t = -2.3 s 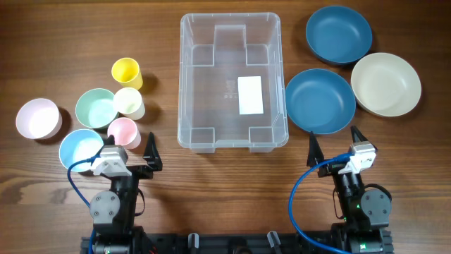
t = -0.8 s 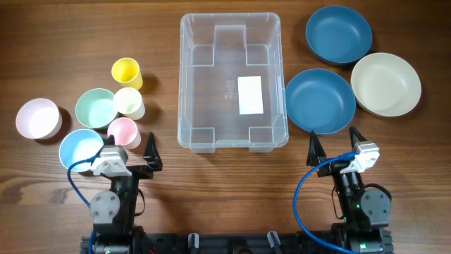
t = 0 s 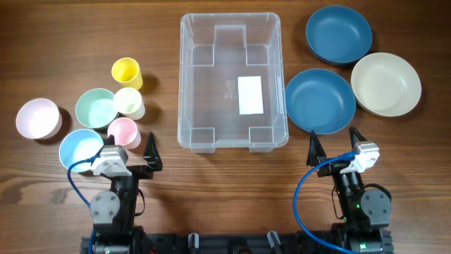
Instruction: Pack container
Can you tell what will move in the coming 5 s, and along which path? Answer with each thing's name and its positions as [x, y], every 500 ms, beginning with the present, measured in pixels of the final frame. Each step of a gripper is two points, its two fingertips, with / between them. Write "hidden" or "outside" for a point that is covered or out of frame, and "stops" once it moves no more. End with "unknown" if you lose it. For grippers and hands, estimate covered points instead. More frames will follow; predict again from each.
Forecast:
dark blue plate: [320, 101] [320, 101] [320, 101] [320, 101] [320, 101] [320, 102] [321, 96] [299, 75] [247, 42] [225, 41] [227, 63]
robot's left gripper: [114, 136]/[150, 134] [114, 136]/[150, 134] [103, 122]/[140, 110] [104, 126]/[142, 112] stops
robot's right gripper: [314, 133]/[350, 128] [313, 133]/[349, 128] [325, 112]/[363, 117] [338, 102]/[368, 123] [337, 120]/[352, 133] [343, 127]/[345, 129] [344, 127]/[344, 128] [380, 68]/[380, 68] [280, 50]/[280, 50] [263, 48]/[263, 48] [255, 46]/[274, 49]

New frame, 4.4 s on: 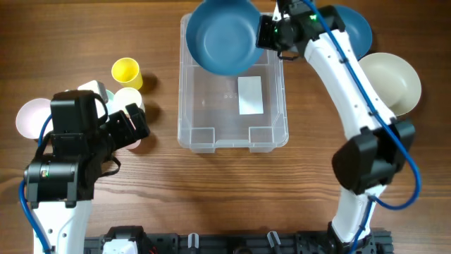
dark blue plate: [225, 37] [227, 59] [228, 81] stops
dark blue plate: [339, 35] [339, 35] [339, 35] [343, 39] [346, 43] [350, 47] [303, 59] [256, 72] [228, 79] stops
cream plate: [386, 85] [386, 85] [386, 85] [389, 89] [392, 93] [395, 97] stops
robot's right gripper: [264, 39]/[264, 39] [251, 51]/[270, 54] [343, 10]/[368, 12] [323, 56]/[345, 52] [309, 61]/[330, 55] [319, 57]/[320, 56] [326, 38]/[326, 38] [248, 26]/[248, 26] [204, 74]/[215, 66] [355, 15]/[379, 29] [397, 100]/[409, 133]

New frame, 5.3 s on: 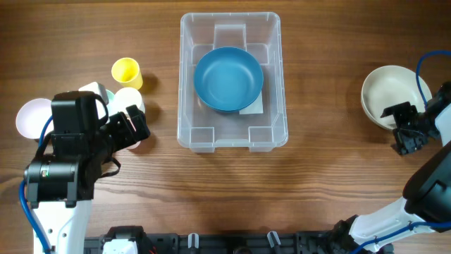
dark blue plate: [228, 81] [228, 81] [228, 81] [228, 81] [228, 81] [228, 81] hidden hidden hidden [223, 59] [223, 59]
dark blue plate: [228, 78] [228, 78] [228, 78] [228, 78] [228, 78] [228, 78] hidden hidden hidden [223, 57] [223, 57]
cream plate: [397, 98] [376, 99] [345, 23] [235, 57] [229, 76] [229, 75] [229, 75] [227, 68] [224, 57] stops
clear plastic container: [232, 82] [232, 82] [232, 82] [232, 82] [232, 82] [232, 82] [232, 82] [231, 78] [229, 72] stops
robot's left gripper: [105, 130]/[142, 115] [105, 130]/[142, 115] [105, 130]/[142, 115] [105, 130]/[142, 115] [105, 130]/[142, 115] [215, 79]/[251, 93] [237, 114]/[241, 116] [238, 122]/[238, 123] [222, 93]/[231, 96] [173, 64]/[194, 67] [79, 69]/[94, 60]
robot's right gripper: [383, 119]/[392, 144] [388, 130]/[388, 131] [374, 48]/[375, 48] [259, 64]/[260, 64] [262, 61]/[276, 63] [351, 46]/[372, 58] [347, 49]/[368, 60] [346, 50]/[366, 61] [346, 50]/[366, 61] [348, 57]/[354, 59] [256, 96]/[256, 96]

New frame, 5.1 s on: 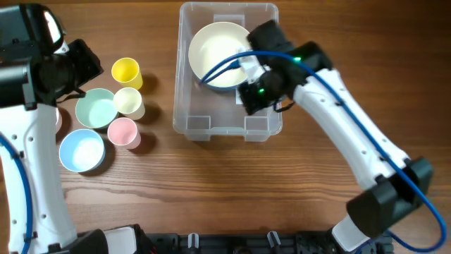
dark blue plate: [223, 59] [223, 59] hidden [224, 68] stops
dark blue plate: [223, 57] [223, 60] [224, 64] stops
cream plate: [223, 54] [223, 57] [224, 62] stops
clear plastic container: [228, 71] [228, 74] [228, 80] [228, 81] stops
yellow cup: [128, 73] [128, 73] [128, 73] [128, 73] [128, 73] [128, 73] [128, 73] [128, 73] [129, 70] [135, 52] [202, 90]
robot's left gripper: [82, 69]/[98, 59] [84, 69]/[99, 59] [84, 69]/[100, 59] [84, 74]/[102, 63] [85, 75]/[103, 64] [84, 75]/[103, 64] [115, 67]/[136, 58] [129, 72]/[149, 64] [138, 69]/[141, 68] [145, 44]/[145, 44] [226, 94]/[226, 94]
robot's right gripper: [245, 104]/[245, 104] [232, 129]/[232, 129] [227, 137]/[227, 137] [275, 99]/[276, 99] [272, 108]/[273, 108] [272, 93]/[273, 93] [320, 40]/[355, 43] [320, 44]/[355, 47] [320, 46]/[354, 49] [320, 46]/[354, 50] [360, 45]/[394, 58]

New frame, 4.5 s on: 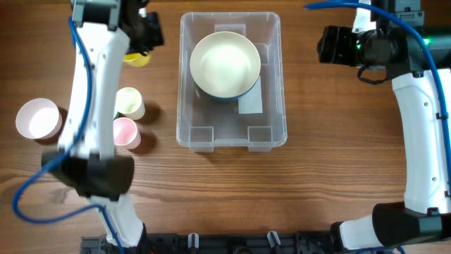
yellow cup: [135, 52] [202, 90] [256, 121] stops
cream cup: [129, 103] [129, 103] [129, 103] [129, 103] [129, 103] [129, 103] [130, 103] hidden [259, 114] [259, 118] [259, 118]
robot's left gripper: [145, 44]/[145, 44] [226, 94]/[226, 94] [270, 126]/[270, 126] [240, 87]/[257, 95] [119, 94]/[137, 87] [141, 99]/[145, 97] [143, 90]/[143, 90] [267, 94]/[267, 94] [266, 109]/[279, 115] [92, 80]/[108, 72] [133, 142]/[147, 135]
robot's right gripper: [320, 46]/[354, 50] [360, 45]/[394, 58] [389, 49]/[421, 68] stops

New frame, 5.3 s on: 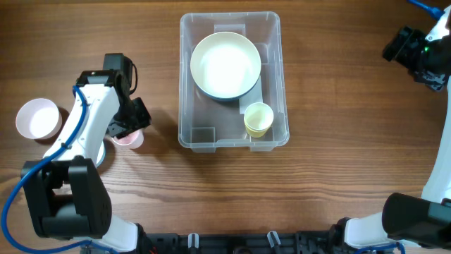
pink cup: [127, 133] [123, 141] hidden hidden [259, 115] stops
mint green bowl: hidden hidden [97, 109] [97, 109] [97, 109] [98, 110] [107, 118] [144, 120] [181, 121] [210, 122] [210, 122]
light blue bowl: [82, 150] [82, 150] [82, 150] [82, 150] [82, 150] [80, 156] [74, 181] stops
robot's left gripper: [129, 135]/[142, 129] [135, 132]/[135, 132] [231, 93]/[231, 93] [264, 111]/[276, 120] [108, 76]/[149, 64] [112, 115]/[127, 107] [126, 95]/[126, 95] [230, 108]/[231, 108] [221, 118]/[226, 120] [94, 100]/[118, 86] [77, 181]/[95, 151]

